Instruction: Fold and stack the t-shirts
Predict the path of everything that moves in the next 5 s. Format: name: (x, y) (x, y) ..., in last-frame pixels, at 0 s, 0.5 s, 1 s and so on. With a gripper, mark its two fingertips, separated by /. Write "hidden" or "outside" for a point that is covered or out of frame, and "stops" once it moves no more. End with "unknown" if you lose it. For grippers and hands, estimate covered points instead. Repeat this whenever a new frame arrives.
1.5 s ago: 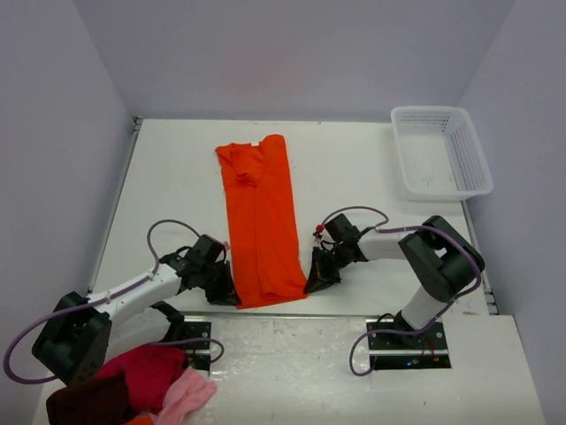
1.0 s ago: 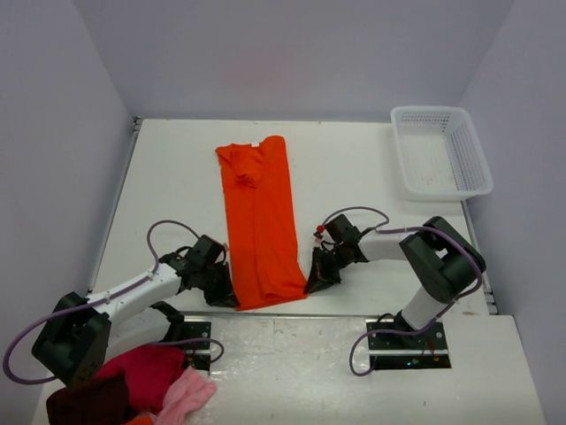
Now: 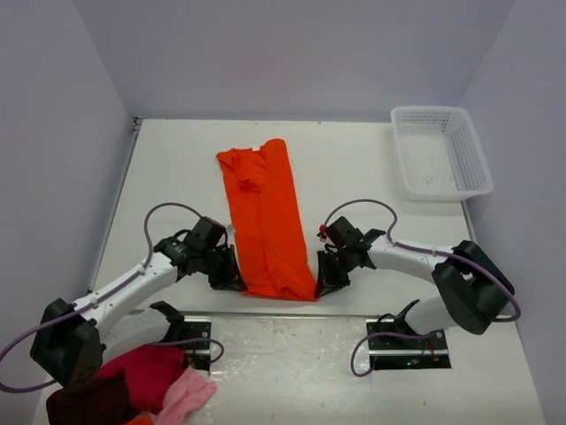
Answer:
orange t-shirt: (266, 220) (267, 211) (268, 201) (268, 198) (267, 197) (264, 194) (264, 194) (259, 193) stops
robot's left gripper: (246, 289)/(246, 289) (245, 281)/(245, 281) (257, 241)/(257, 241) (244, 218)/(244, 218) (240, 214)/(240, 214) (236, 205)/(236, 205) (238, 203)/(238, 203) (232, 202)/(232, 202) (215, 199)/(238, 193) (230, 215)/(230, 215) (241, 227)/(241, 227)
robot's right gripper: (316, 296)/(316, 296) (316, 270)/(316, 270) (303, 236)/(303, 236) (302, 216)/(302, 216) (297, 207)/(297, 207) (293, 196)/(293, 196) (294, 193)/(294, 193) (287, 188)/(301, 190) (295, 192)/(299, 192) (273, 214)/(273, 214) (271, 224)/(271, 224)

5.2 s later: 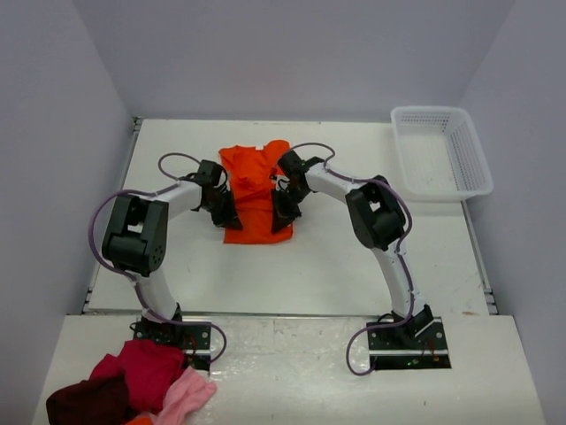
orange t-shirt: (256, 193) (265, 207) (274, 221) (280, 230) stops
robot's left gripper: (242, 227)/(242, 227) (241, 248)/(241, 248) (241, 270)/(241, 270) (244, 256)/(244, 256) (266, 243)/(266, 243) (282, 250)/(282, 250) (289, 247)/(289, 247) (292, 236)/(292, 236) (278, 196)/(278, 196) (275, 218)/(275, 218) (259, 253)/(259, 253)
robot's right gripper: (274, 232)/(274, 232) (285, 252)/(285, 252) (298, 270)/(298, 270) (302, 273)/(306, 273) (305, 255)/(305, 255) (304, 270)/(304, 270) (302, 272)/(302, 272) (300, 273)/(300, 273) (298, 274)/(298, 274) stops

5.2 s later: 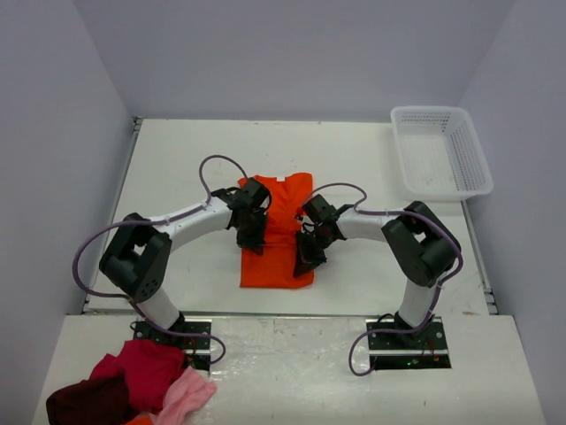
robot's left gripper: (262, 253)/(262, 253) (273, 239)/(273, 239) (275, 206)/(275, 206) (255, 204)/(255, 204) (252, 221)/(255, 221) (250, 218)/(255, 218) (257, 209)/(263, 209) (257, 209)/(263, 210) (258, 209)/(264, 209) (260, 212)/(270, 212) (263, 215)/(269, 215)
robot's right gripper: (294, 276)/(294, 276) (292, 275)/(292, 275) (292, 275)/(292, 275) (293, 261)/(299, 262) (300, 217)/(317, 219) (309, 225)/(327, 228) (309, 234)/(326, 237) (313, 238)/(320, 239) (315, 238)/(315, 238) stops

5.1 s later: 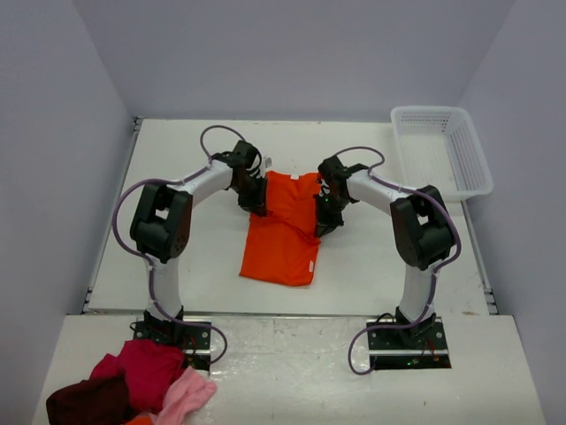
robot's left gripper: (264, 216)/(266, 216) (257, 211)/(257, 211) (248, 208)/(248, 208) (252, 216)/(252, 216) (245, 209)/(254, 210) (235, 189)/(239, 190) (256, 218)/(256, 218) (261, 214)/(261, 214) (260, 217)/(260, 217) (265, 217)/(265, 217) (260, 212)/(262, 212)
robot's right gripper: (316, 238)/(316, 238) (317, 235)/(317, 235) (313, 221)/(313, 221) (312, 222)/(312, 222) (314, 224)/(320, 225) (314, 212)/(329, 212) (306, 218)/(306, 218) (302, 224)/(302, 224) (308, 225)/(308, 225) (310, 231)/(310, 231) (313, 234)/(313, 234)

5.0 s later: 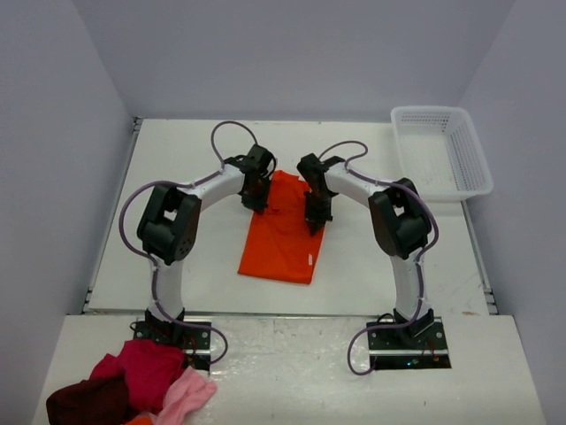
orange t-shirt: (285, 228) (285, 228) (285, 228) (285, 230) (283, 242) (282, 249) (286, 246) stops
robot's left gripper: (260, 212)/(262, 212) (251, 209)/(252, 209) (258, 217)/(259, 217) (260, 225)/(261, 225) (257, 242)/(258, 242) (255, 252)/(256, 252) (247, 226)/(263, 228) (238, 258)/(262, 258) (239, 291)/(260, 286) (241, 284)/(262, 279) (240, 282)/(262, 277)
robot's right gripper: (313, 234)/(313, 234) (315, 224)/(315, 224) (304, 230)/(304, 230) (306, 238)/(306, 238) (306, 254)/(306, 254) (307, 255)/(307, 255) (307, 238)/(316, 237) (327, 273)/(346, 274) (325, 295)/(341, 300) (317, 285)/(332, 294) (318, 286)/(328, 293)

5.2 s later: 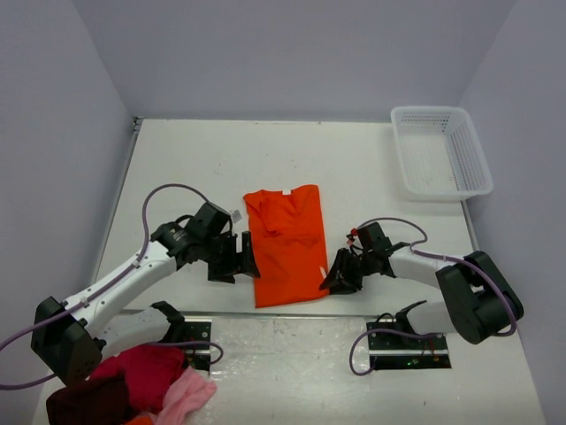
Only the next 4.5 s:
orange t-shirt: (287, 246) (287, 246) (287, 246) (287, 246) (288, 246) (288, 246) (290, 241) (291, 234) (292, 226) (289, 214)
robot's left gripper: (236, 280)/(259, 276) (231, 298)/(254, 293) (245, 304)/(260, 298) (249, 302)/(261, 297) (263, 305)/(274, 301) (264, 301)/(264, 301) (259, 303)/(259, 303) (260, 298)/(260, 298) (265, 225)/(265, 225) (263, 201)/(263, 201)
robot's right gripper: (321, 288)/(327, 292) (325, 292)/(325, 292) (325, 291)/(325, 291) (325, 291)/(325, 291) (325, 291)/(325, 291) (325, 291)/(325, 291) (328, 299)/(328, 299) (333, 292)/(333, 292) (322, 224)/(322, 224) (320, 196)/(320, 196)

